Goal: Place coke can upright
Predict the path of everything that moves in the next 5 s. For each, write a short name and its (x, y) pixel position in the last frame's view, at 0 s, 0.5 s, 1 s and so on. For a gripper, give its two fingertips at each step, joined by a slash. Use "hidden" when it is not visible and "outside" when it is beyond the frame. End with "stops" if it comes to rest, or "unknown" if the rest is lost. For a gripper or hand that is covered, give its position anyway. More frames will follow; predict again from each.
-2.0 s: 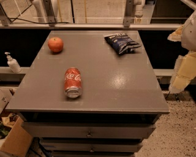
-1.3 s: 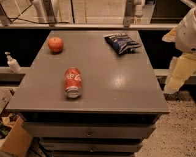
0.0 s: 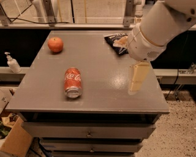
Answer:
robot gripper: (113, 45)/(131, 94) (102, 46)/(123, 94) (93, 49)/(120, 92) (81, 54)/(115, 89) (71, 59)/(109, 84) (63, 63)/(104, 82) (58, 67)/(101, 84) (53, 71)/(97, 87) (49, 74)/(93, 87) (47, 77)/(89, 87) (52, 82)/(83, 88)

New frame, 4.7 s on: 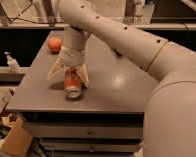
red coke can: (73, 83) (69, 84) (69, 85) (68, 85) (70, 80) (73, 71) (79, 68) (84, 69) (86, 70) stops
robot gripper: (48, 79)/(87, 87) (54, 84)/(81, 88) (57, 87)/(79, 89) (57, 87)/(79, 89) (58, 82)/(80, 82) (62, 74)/(84, 73) (67, 71)/(89, 69) (73, 72)/(92, 68) (76, 73)/(94, 69) (76, 73)/(94, 68) (76, 71)/(91, 66)

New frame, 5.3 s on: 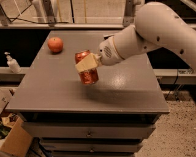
red coke can: (87, 67) (88, 65) (88, 63) (88, 63) (88, 64) (91, 66) (94, 67) (95, 69) (96, 70) stops
robot gripper: (77, 69)/(89, 64) (78, 67)/(90, 61) (79, 67)/(89, 59) (79, 68)/(89, 59) (80, 71)/(88, 56) (84, 72)/(91, 57) (87, 73)/(94, 60) (88, 74)/(95, 61) (89, 75)/(96, 63) (90, 77)/(97, 64) (90, 81)/(98, 64)

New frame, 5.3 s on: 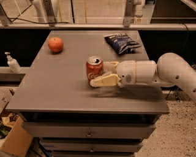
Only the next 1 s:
robot gripper: (91, 83)/(99, 64) (98, 87)/(111, 59) (106, 86)/(119, 53)

